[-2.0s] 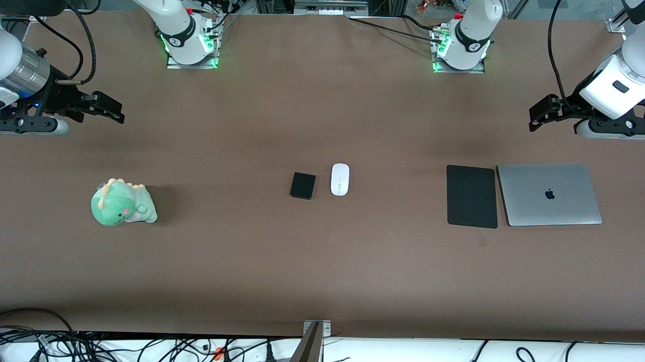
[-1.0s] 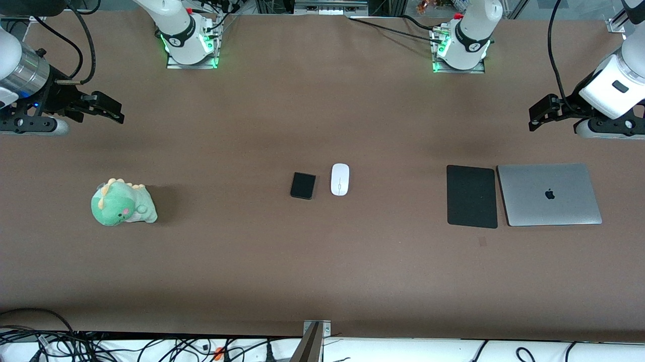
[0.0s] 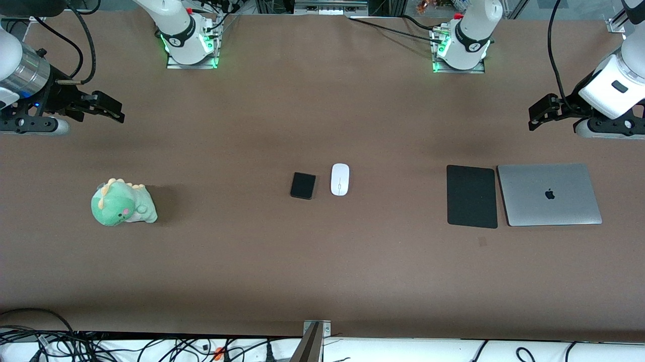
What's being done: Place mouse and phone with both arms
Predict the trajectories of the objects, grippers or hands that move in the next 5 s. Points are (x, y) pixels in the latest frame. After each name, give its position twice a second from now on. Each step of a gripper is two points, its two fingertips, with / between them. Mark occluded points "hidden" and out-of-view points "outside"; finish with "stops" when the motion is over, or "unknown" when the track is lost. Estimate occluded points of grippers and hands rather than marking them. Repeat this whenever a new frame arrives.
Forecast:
robot's left gripper: (532, 126)/(572, 128) (531, 126)/(572, 127) (509, 123)/(549, 128) (441, 138)/(474, 148) (375, 168)/(404, 180) (335, 186)/(362, 192) (326, 176)/(351, 181) (326, 176)/(350, 179) (335, 176)/(352, 178) (401, 184)/(421, 184) (483, 198)/(504, 199)
robot's right gripper: (86, 118)/(123, 119) (86, 118)/(123, 119) (86, 118)/(123, 119) (87, 119)/(124, 119) (86, 119)/(123, 119) (87, 119)/(124, 119) (87, 119)/(124, 119) (87, 119)/(124, 119) (91, 121)/(127, 120) (115, 133)/(149, 134) (199, 155)/(228, 161)

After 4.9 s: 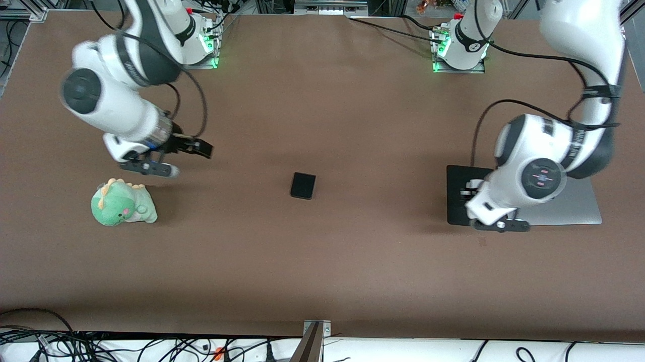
white computer mouse: hidden (489, 196) (473, 194) stops
small black phone: (302, 185) (302, 185) (302, 185) (302, 185) (302, 185) (296, 189) (268, 199) (230, 206) (203, 211) stops
robot's left gripper: (468, 196)/(489, 197) (480, 197)/(498, 199) (464, 192)/(480, 193) (464, 190)/(490, 193) (490, 181)/(523, 185) (525, 160)/(565, 162) (540, 149)/(582, 151) (544, 145)/(585, 146) (542, 133)/(583, 136) (537, 134)/(577, 137) (536, 134)/(576, 136)
robot's right gripper: (181, 150)/(211, 155) (252, 166)/(277, 173) (282, 172)/(306, 177) (290, 178)/(314, 183) (293, 178)/(317, 181) (290, 182)/(311, 185) (256, 193)/(279, 194) (208, 204)/(232, 202) (191, 205)/(213, 203) stops

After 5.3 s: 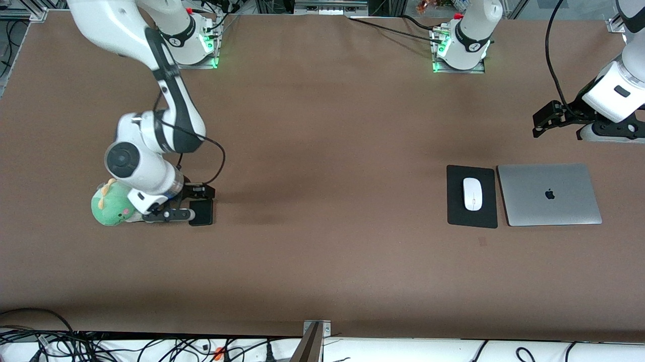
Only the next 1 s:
robot's right gripper: (182, 197)/(210, 196) (148, 153)/(180, 151) (117, 126)/(151, 125)

